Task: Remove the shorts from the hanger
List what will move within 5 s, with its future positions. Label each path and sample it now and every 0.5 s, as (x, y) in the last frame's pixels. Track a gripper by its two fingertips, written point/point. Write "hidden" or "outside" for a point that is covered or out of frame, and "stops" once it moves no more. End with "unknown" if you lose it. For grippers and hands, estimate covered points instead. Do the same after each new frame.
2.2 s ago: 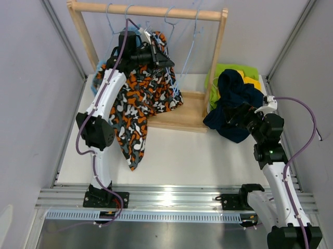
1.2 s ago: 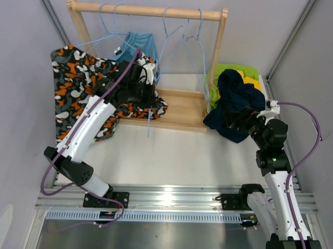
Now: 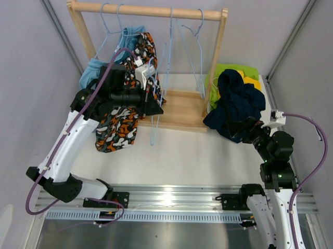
light blue wire hanger: (157, 96) (149, 63) (136, 58) (134, 60) (149, 58) (155, 54) (159, 50) (159, 53) (160, 53) (153, 53) (153, 53)
robot's left gripper: (163, 112)/(163, 112) (161, 79)/(161, 79) (140, 73)/(140, 73) (123, 58)/(123, 58) (145, 64)/(145, 64) (146, 53)/(146, 53) (155, 50)/(155, 51) (141, 57)/(149, 59) (95, 52)/(117, 53) (101, 53)/(121, 54) (119, 56)/(119, 56)
robot's right gripper: (228, 121)/(243, 124) (228, 123)/(243, 126) (227, 123)/(241, 126) (227, 123)/(242, 125) (227, 124)/(242, 126) (226, 126)/(240, 129) (225, 126)/(239, 129) stops

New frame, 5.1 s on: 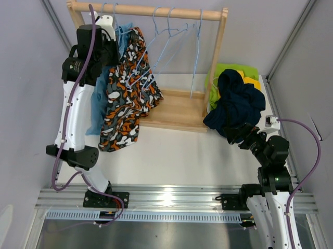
orange camouflage shorts: (129, 95) (122, 96) (120, 112) (126, 140) (137, 144) (150, 145) (147, 145) (142, 144) (143, 143) (144, 141) (152, 136)
light blue wire hanger: (120, 43) (114, 47) (115, 73) (130, 117) (141, 122) (144, 110) (141, 107) (138, 105) (139, 106) (140, 106) (143, 105)
robot's left gripper: (119, 56)/(119, 56) (111, 49)/(111, 49) (108, 67)/(108, 67) (124, 136)/(124, 136) (125, 120)/(125, 120) (129, 116)/(129, 116) (128, 116)/(128, 116) (125, 112)/(125, 112) (125, 113)/(125, 113) (126, 117)/(126, 117) (126, 119)/(126, 119)
robot's right gripper: (225, 128)/(240, 131) (227, 126)/(241, 129) (228, 125)/(243, 126) (221, 125)/(234, 118) (215, 124)/(225, 113) (212, 107)/(223, 98) (189, 116)/(201, 106) (197, 116)/(210, 107) (186, 113)/(198, 105) (191, 103)/(191, 103) (220, 90)/(220, 90)

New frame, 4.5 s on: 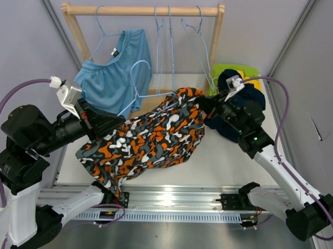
orange camouflage shorts: (144, 141) (152, 135) (163, 138) (162, 147) (215, 119) (243, 85) (237, 96) (235, 101) stops
light blue wire hanger: (140, 106) (143, 105) (124, 86) (125, 79) (114, 93) (114, 108) (124, 104) (127, 74) (135, 53) (146, 45) (148, 50)
robot's left gripper: (126, 117)/(126, 117) (126, 119)/(126, 119) (119, 118)/(119, 118) (116, 107)/(116, 107) (108, 117)/(108, 117) (111, 127)/(111, 127) (121, 121)/(121, 121) (125, 87)/(125, 87) (133, 60)/(133, 60) (150, 48)/(150, 48) (144, 51)/(151, 51)
robot's right gripper: (197, 98)/(197, 98) (220, 90)/(220, 90) (225, 90)/(225, 90) (205, 115)/(205, 115) (236, 68)/(236, 68) (269, 2)/(269, 2) (244, 64)/(244, 64) (234, 81)/(250, 86) (237, 99)/(253, 103) (229, 111)/(244, 114) (224, 115)/(239, 117)

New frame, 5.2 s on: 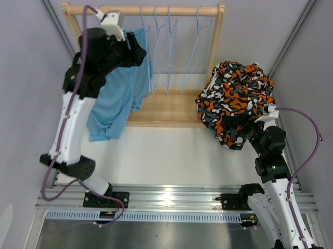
light blue shorts: (115, 84) (115, 84) (115, 84) (116, 83) (108, 86) (111, 114) (125, 145) (123, 134) (123, 138) (129, 152) (144, 160)
light blue wire hanger: (158, 52) (156, 52) (156, 52) (156, 52) (153, 52) (152, 52) (159, 52) (164, 52) (168, 52) (168, 52) (164, 52)
light blue wire hanger: (147, 52) (144, 52) (144, 52) (144, 53) (143, 52) (145, 52) (148, 52) (144, 50) (140, 50) (139, 51) (143, 51)
light blue wire hanger: (108, 46) (108, 46) (104, 45) (100, 44) (90, 49) (98, 86) (122, 127) (116, 109) (122, 111) (135, 129) (138, 136)
robot's left gripper: (133, 52)/(145, 52) (85, 47)/(109, 48) (85, 53)/(106, 51) (105, 53)/(105, 53) (97, 47)/(97, 47) (94, 86)/(94, 86) (123, 135)/(123, 135) (115, 121)/(115, 121) (135, 105)/(135, 105) (128, 139)/(128, 139) (135, 146)/(135, 146)
robot's right gripper: (223, 116)/(238, 118) (221, 120)/(236, 121) (221, 119)/(237, 120) (221, 119)/(236, 120) (221, 119)/(237, 120) (221, 120)/(237, 120) (208, 126)/(219, 117) (198, 124)/(217, 117) (203, 122)/(225, 114) (203, 122)/(225, 113) (200, 122)/(221, 112)

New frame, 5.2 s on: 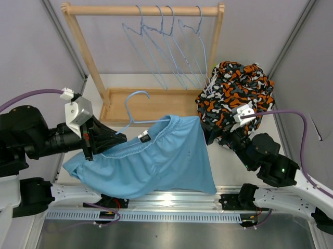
light blue shorts: (148, 159) (136, 152) (139, 150) (159, 141) (167, 141) (170, 145) (171, 150) (217, 116) (260, 76) (250, 95) (247, 97)
light blue wire hanger: (134, 132) (133, 127) (133, 128) (140, 124) (144, 121) (149, 105) (156, 97) (155, 118) (139, 132) (126, 120) (118, 80)
robot's left gripper: (128, 138)/(128, 138) (128, 132)/(128, 132) (124, 134)/(124, 134) (129, 135)/(129, 135) (131, 135)/(131, 135) (127, 128)/(127, 128) (147, 110)/(147, 110) (143, 138)/(143, 138) (134, 149)/(134, 149) (123, 136)/(123, 136) (115, 86)/(115, 86)
robot's right gripper: (202, 122)/(223, 113) (204, 125)/(224, 113) (184, 123)/(199, 112) (220, 101)/(220, 101) (234, 98)/(234, 98) (234, 104)/(234, 104) (205, 121)/(205, 121) (244, 51)/(244, 51) outside (237, 53)/(248, 59) (245, 83)/(262, 87)

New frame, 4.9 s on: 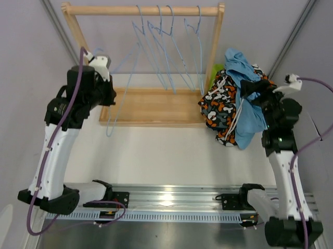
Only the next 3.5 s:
light blue wire hanger: (119, 86) (115, 50) (108, 49) (114, 43) (126, 40) (128, 49) stops
robot's left gripper: (115, 95)/(115, 95) (114, 58)/(114, 58) (106, 45)/(106, 45) (111, 41)/(111, 41) (125, 38)/(125, 38) (130, 52)/(130, 52) (111, 79)/(119, 80) (90, 106)/(108, 110)
robot's right gripper: (243, 80)/(259, 86) (234, 101)/(251, 105) (230, 104)/(246, 108) (231, 106)/(247, 109) (230, 108)/(246, 111) (230, 108)/(246, 111) (232, 111)/(248, 115) (242, 105)/(260, 108)

